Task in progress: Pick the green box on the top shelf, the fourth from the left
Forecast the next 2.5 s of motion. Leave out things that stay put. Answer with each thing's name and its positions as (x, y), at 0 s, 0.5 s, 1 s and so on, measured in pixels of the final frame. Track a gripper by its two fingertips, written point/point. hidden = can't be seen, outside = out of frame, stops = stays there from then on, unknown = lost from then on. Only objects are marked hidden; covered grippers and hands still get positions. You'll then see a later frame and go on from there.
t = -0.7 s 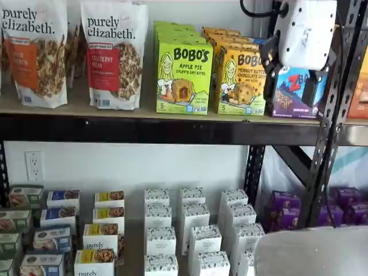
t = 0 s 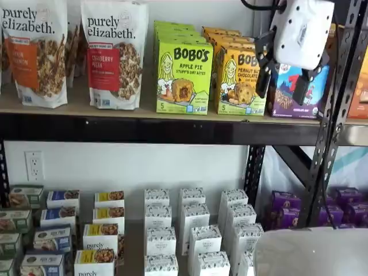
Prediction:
robot gripper: (260, 97)/(298, 103) (252, 88)/(288, 96) (243, 79)/(279, 86) (237, 75)/(273, 82) (229, 67)/(265, 74) (220, 56)/(255, 63)

